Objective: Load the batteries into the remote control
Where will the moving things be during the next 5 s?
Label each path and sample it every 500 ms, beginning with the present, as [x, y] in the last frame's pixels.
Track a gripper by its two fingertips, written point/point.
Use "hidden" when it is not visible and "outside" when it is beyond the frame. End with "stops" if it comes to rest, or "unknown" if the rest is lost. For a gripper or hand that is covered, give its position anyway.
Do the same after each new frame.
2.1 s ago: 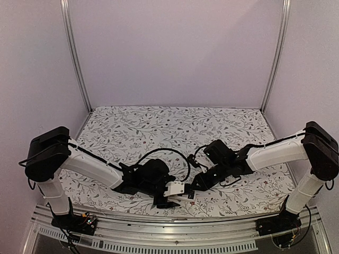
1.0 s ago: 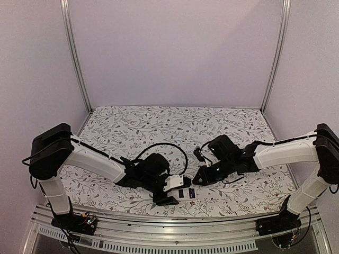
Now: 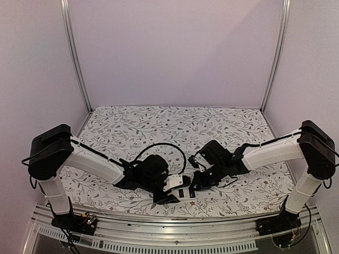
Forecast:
white battery cover: hidden hidden [203, 167] [203, 167] [203, 167] [203, 167] [203, 162] [194, 149] [184, 150] [179, 160] [178, 162]
robot's left gripper: [176, 189]/[177, 201] [176, 189]/[177, 201] [175, 189]/[177, 200] [172, 186]/[175, 201] [166, 169]/[172, 188] [162, 157]/[170, 176] [158, 150]/[167, 170] [154, 139]/[163, 159] [168, 135]/[169, 154] [174, 154]/[171, 170] [175, 157]/[173, 166]
robot's right gripper: [190, 189]/[190, 189] [190, 190]/[190, 190] [199, 147]/[202, 147] [208, 154]/[216, 152] [201, 164]/[206, 162] [203, 167]/[205, 166] [203, 165]/[203, 165] [191, 148]/[191, 148] [184, 152]/[184, 152] [180, 162]/[180, 162] [180, 164]/[180, 164]

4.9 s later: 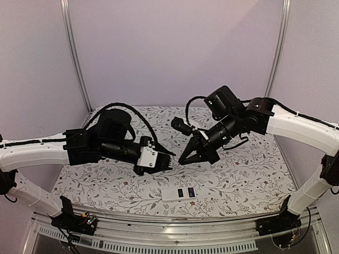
white battery cover: [178, 162] [178, 162] [179, 158] [178, 156] [177, 156] [177, 155] [178, 154] [179, 153] [177, 150] [175, 142] [179, 120]
robot's left gripper: [175, 156]/[172, 169] [175, 162]/[175, 162] [175, 159]/[175, 159] [175, 158]/[175, 158] [173, 158]/[173, 158] [173, 158]/[173, 158] [172, 157]/[172, 157] [172, 155]/[172, 155] [172, 155]/[172, 155] [161, 134]/[166, 152] [171, 121]/[173, 132]
robot's right gripper: [180, 163]/[180, 163] [180, 165]/[180, 165] [180, 163]/[180, 154] [181, 157]/[181, 152] [180, 159]/[180, 158] [179, 159]/[179, 156] [179, 161]/[179, 154] [179, 160]/[179, 157] [178, 159]/[178, 158] [176, 147]/[176, 146] [180, 123]/[180, 122]

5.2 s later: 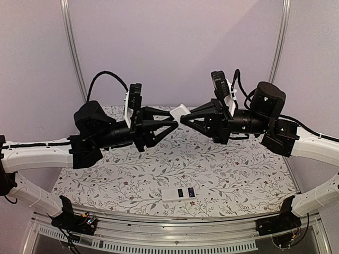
white remote control: [179, 194] [179, 194] [179, 194] [179, 194] [179, 194] [179, 194] [179, 194] [179, 194] [179, 194] [177, 195] [170, 196]
white battery cover: [180, 113] [181, 114] [182, 115] [184, 125] [187, 139] [194, 146] [202, 152] [210, 159] [212, 160] [212, 160] [207, 166]
robot's left gripper: [176, 116]/[177, 124] [178, 117]/[179, 120] [181, 116]/[181, 116] [181, 135]/[181, 135] [185, 139]/[185, 139] [184, 139]/[184, 139] [167, 126]/[177, 138] [172, 166]/[178, 188] [181, 182]/[183, 203] [179, 189]/[180, 201] [165, 191]/[167, 204]
robot's right gripper: [181, 119]/[181, 118] [182, 120]/[182, 119] [185, 135]/[188, 116] [192, 148]/[191, 115] [188, 151]/[184, 129] [186, 148]/[184, 133] [191, 151]/[190, 136] [207, 166]/[209, 156] stops

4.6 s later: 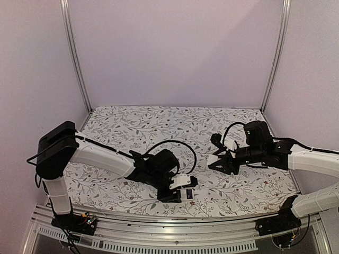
white remote control: [177, 195] [169, 196] [164, 197] stops
white battery cover: [212, 160] [206, 167] [195, 175] [182, 188] [176, 193] [176, 193] [177, 194] [178, 194] [179, 194] [181, 195] [186, 193]
robot's left gripper: [178, 190]/[179, 201] [164, 190]/[165, 205] [154, 172]/[160, 191] [126, 182]/[138, 189] [131, 189]/[142, 197] [134, 187]/[144, 196] [135, 187]/[146, 196] [134, 185]/[145, 194] [138, 179]/[147, 192] [153, 186]/[159, 210] [162, 180]/[164, 203]
robot's right gripper: [210, 166]/[212, 156] [207, 166]/[209, 156] [194, 183]/[193, 172] [178, 197]/[176, 186] [176, 198]/[175, 188] [177, 197]/[176, 187] [177, 200]/[176, 190] [177, 196]/[177, 186] [178, 198]/[179, 188] [179, 201]/[180, 191] [186, 199]/[186, 189]

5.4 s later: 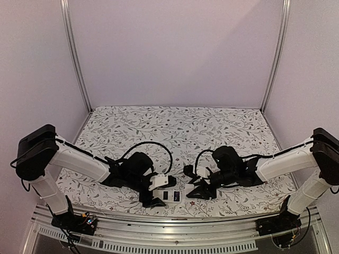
white battery cover: [190, 189] [191, 188] [188, 180] [185, 172] [185, 169] [184, 165] [183, 163] [184, 163] [185, 164] [188, 166] [191, 172]
robot's left gripper: [164, 188]/[165, 205] [164, 190]/[165, 205] [176, 166]/[182, 180] [179, 168]/[184, 173] [185, 169]/[185, 169] [183, 164]/[183, 164] [183, 165]/[183, 165] [184, 164]/[184, 164] [184, 165]/[184, 165] [171, 156]/[178, 171] [161, 181]/[163, 201]
robot's right gripper: [188, 195]/[188, 185] [189, 194]/[190, 184] [187, 187]/[187, 175] [184, 179]/[183, 167] [183, 176]/[183, 163] [188, 166]/[191, 150] [189, 164]/[191, 161] [186, 166]/[187, 164] [186, 167]/[187, 167] [188, 171]/[188, 171] [192, 176]/[192, 176]

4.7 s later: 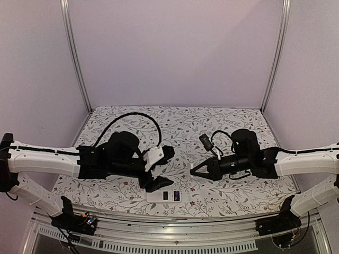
white battery cover: [192, 168] [191, 174] [192, 175] [193, 175] [193, 173] [189, 169] [184, 165] [183, 163] [184, 162] [185, 158] [184, 159]
robot's left gripper: [167, 164]/[173, 183] [156, 185]/[157, 207] [161, 188]/[161, 209] [162, 186]/[164, 203] [161, 193]/[162, 204] [164, 171]/[167, 190] [174, 150]/[175, 169] [181, 159]/[180, 166] [182, 163]/[182, 163] [182, 158]/[182, 158] [182, 158]/[182, 158]
robot's right gripper: [191, 172]/[191, 172] [192, 178]/[192, 178] [192, 178]/[192, 178] [194, 179]/[194, 179] [195, 179]/[195, 179] [192, 173]/[192, 173] [188, 168]/[188, 168] [187, 169]/[187, 169] [189, 170]/[186, 151] [193, 172]/[194, 138] [186, 168]/[185, 149]

